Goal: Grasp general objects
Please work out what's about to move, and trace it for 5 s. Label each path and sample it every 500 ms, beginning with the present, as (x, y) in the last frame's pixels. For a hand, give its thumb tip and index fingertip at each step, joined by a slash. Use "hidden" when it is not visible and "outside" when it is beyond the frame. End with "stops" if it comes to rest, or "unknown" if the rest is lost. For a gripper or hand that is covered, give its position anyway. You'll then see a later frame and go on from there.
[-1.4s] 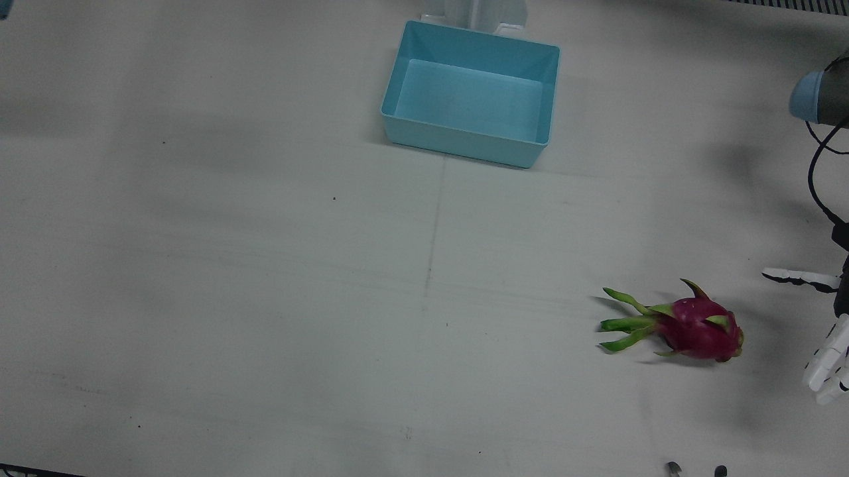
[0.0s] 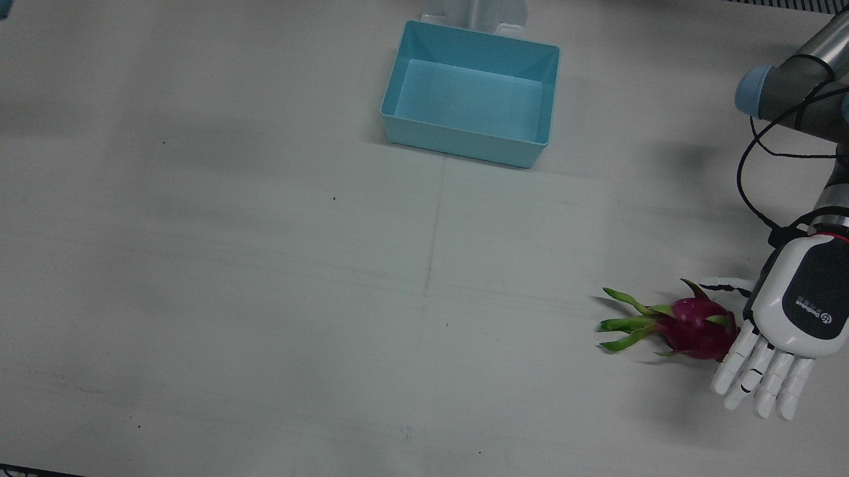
pink dragon fruit with green leaves: (683, 326) (682, 325) (681, 324) (679, 323) (679, 323) (679, 323) (676, 319) (674, 316) (669, 309) (651, 274) (633, 240)
white five-fingered robot hand: (699, 284)/(718, 388) (693, 284)/(710, 388) (693, 275)/(704, 384) (694, 267)/(698, 380) (698, 269)/(694, 378) (701, 274)/(690, 376) (697, 277)/(683, 366) (692, 281)/(676, 356) (686, 281)/(667, 343) (664, 247)/(641, 310) (641, 213)/(615, 276)

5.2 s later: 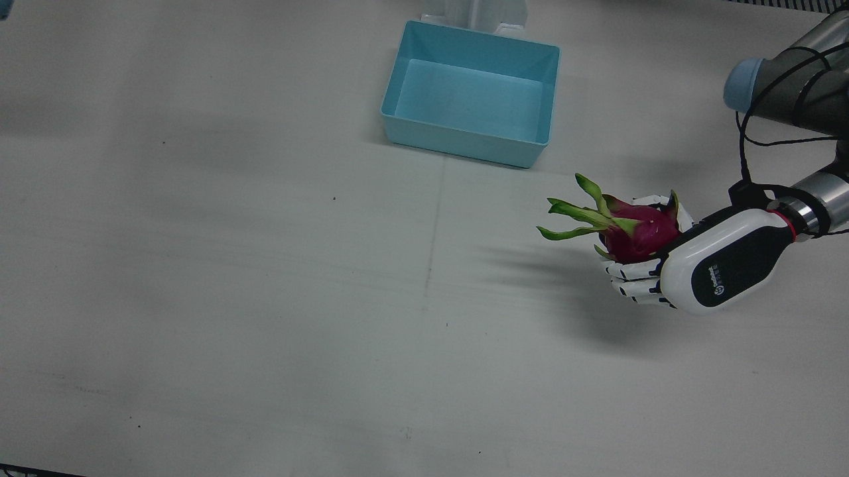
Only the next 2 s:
pink dragon fruit with green leaves: (627, 229) (548, 134) (485, 55) (496, 54) (506, 53)
white five-fingered robot hand: (634, 203)/(606, 265) (561, 107)/(520, 165) (503, 29)/(450, 83) (518, 37)/(461, 77) (533, 45)/(472, 72)

